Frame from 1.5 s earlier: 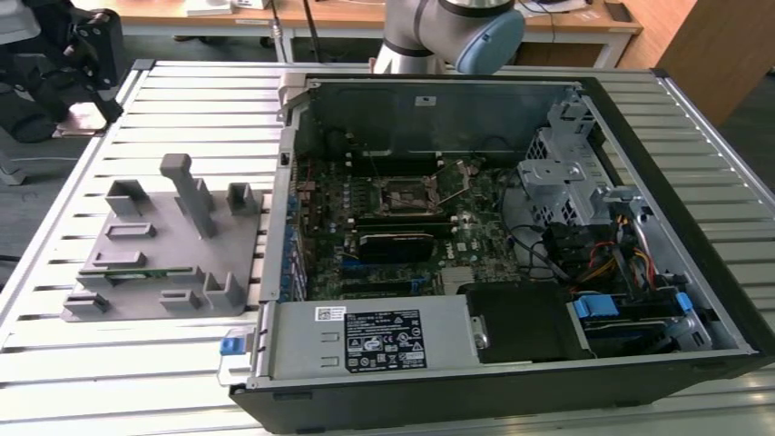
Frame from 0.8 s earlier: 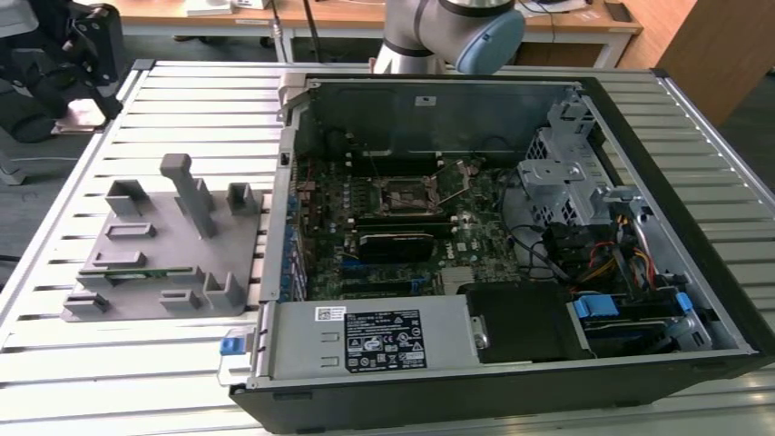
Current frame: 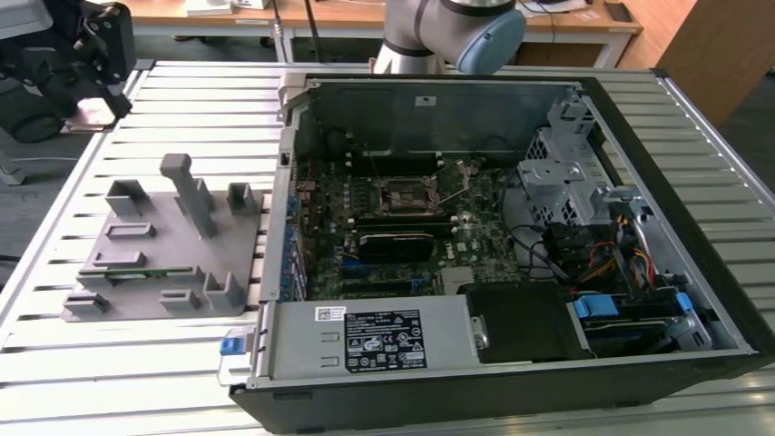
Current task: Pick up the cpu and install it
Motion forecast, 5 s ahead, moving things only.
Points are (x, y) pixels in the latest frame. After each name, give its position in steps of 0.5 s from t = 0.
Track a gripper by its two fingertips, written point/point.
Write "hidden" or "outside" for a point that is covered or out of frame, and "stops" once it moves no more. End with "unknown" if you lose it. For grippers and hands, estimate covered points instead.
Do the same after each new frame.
square silver CPU chip: (91, 115) (97, 115) (103, 115) (109, 115) (115, 115) (119, 115) (123, 115) (127, 115) (132, 115) (137, 115) (142, 115)
gripper: (128, 120)/(83, 119) (136, 120)/(91, 119) (142, 120)/(97, 119) (145, 120)/(100, 119) (150, 119)/(105, 119) (154, 119)/(109, 119) (158, 119)/(113, 119) (162, 119)/(117, 119) (166, 119)/(122, 119) (172, 119)/(128, 119) (176, 119)/(131, 119)

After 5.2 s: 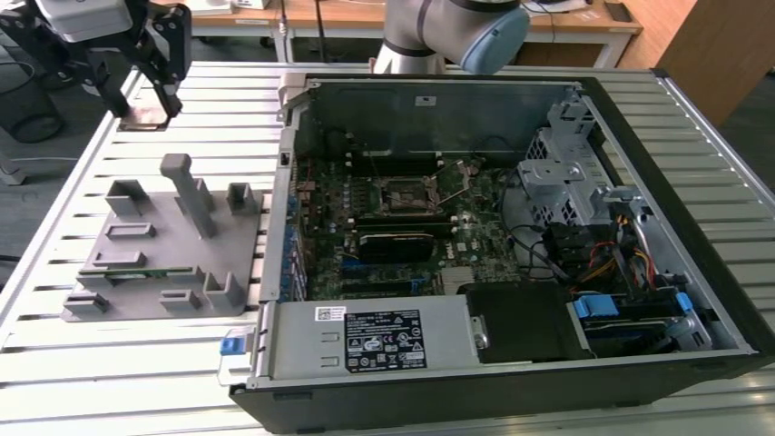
square silver CPU chip: (144, 115) (151, 115) (158, 115) (163, 115) (167, 115) (171, 115) (176, 115) (181, 115) (185, 115) (190, 115) (194, 115)
gripper: (178, 119)/(134, 119) (185, 118)/(141, 118) (190, 118)/(146, 118) (195, 118)/(151, 118) (199, 118)/(155, 118) (203, 118)/(159, 118) (207, 118)/(163, 118) (212, 118)/(168, 118) (217, 118)/(173, 118) (221, 118)/(177, 118) (224, 118)/(181, 118)

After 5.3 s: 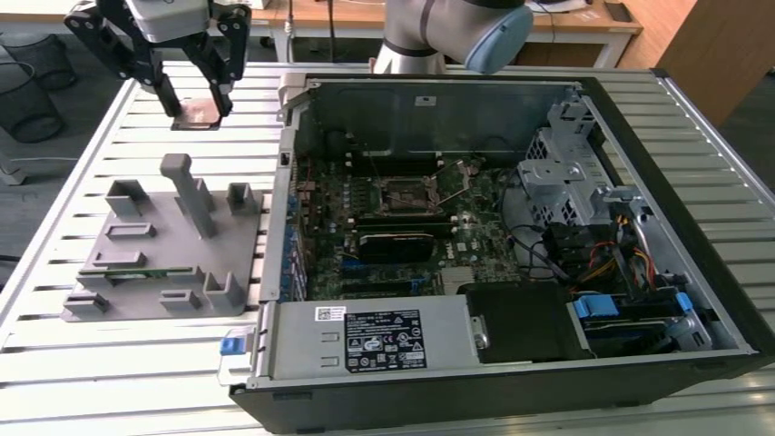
square silver CPU chip: (196, 115) (201, 114) (206, 114) (211, 114) (215, 114) (220, 114) (225, 114) (229, 114) (235, 114) (241, 114) (247, 114)
gripper: (227, 118)/(184, 118) (231, 118)/(188, 118) (236, 118)/(193, 118) (241, 118)/(198, 118) (244, 118)/(201, 118) (247, 118)/(204, 118) (252, 118)/(209, 118) (257, 118)/(214, 118) (264, 118)/(221, 118) (271, 118)/(228, 118) (277, 118)/(234, 118)

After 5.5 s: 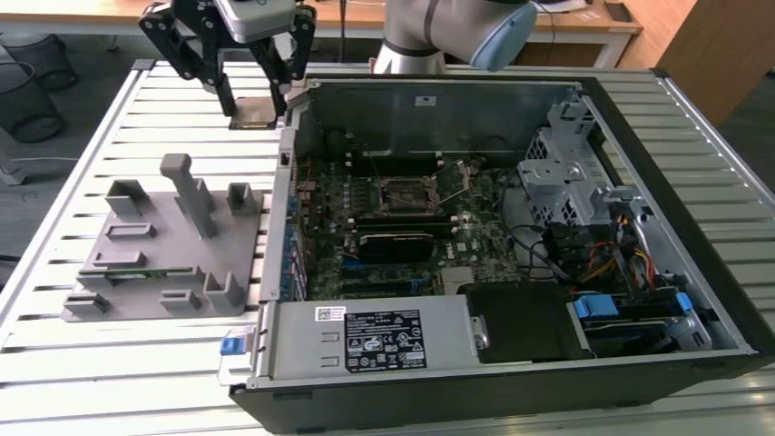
square silver CPU chip: (253, 114) (257, 113) (262, 113) (266, 113) (271, 113) (275, 113) (279, 113) (284, 113) (290, 112) (296, 112) (302, 112)
gripper: (281, 118)/(239, 118) (285, 118)/(242, 118) (288, 118)/(245, 118) (293, 118)/(251, 118) (298, 117)/(256, 117) (303, 117)/(261, 117) (306, 117)/(264, 117) (311, 117)/(269, 117) (316, 116)/(274, 116) (322, 116)/(280, 116) (327, 116)/(286, 116)

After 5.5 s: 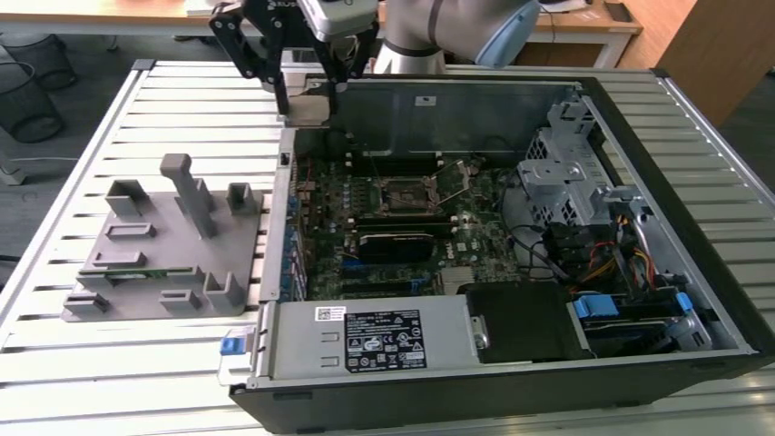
square silver CPU chip: (308, 111) (313, 111) (317, 111) (320, 111) (323, 111) (326, 111) (329, 111) (333, 111) (336, 111) (340, 111) (343, 111)
gripper: (332, 116)/(291, 116) (337, 116)/(296, 116) (341, 116)/(300, 116) (344, 116)/(303, 116) (347, 116)/(306, 116) (350, 116)/(309, 116) (353, 116)/(312, 116) (356, 116)/(315, 116) (359, 116)/(318, 116) (362, 116)/(322, 116) (366, 116)/(325, 116)

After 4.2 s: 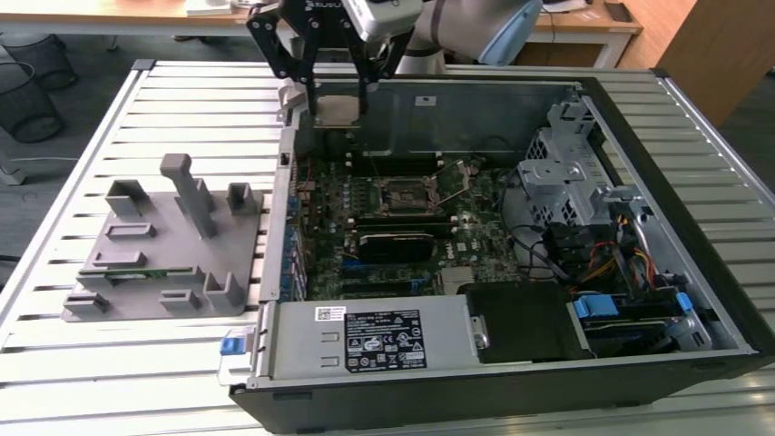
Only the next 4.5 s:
square silver CPU chip: (338, 111) (341, 111) (344, 111) (348, 111) (351, 111) (356, 111) (361, 110) (371, 109) (381, 107) (391, 105)
gripper: (360, 116)/(320, 116) (364, 116)/(323, 116) (367, 116)/(326, 116) (370, 116)/(329, 116) (373, 116)/(332, 116) (377, 116)/(336, 116) (383, 115)/(343, 115) (390, 113)/(350, 113) (402, 111)/(362, 111) (410, 110)/(371, 109)

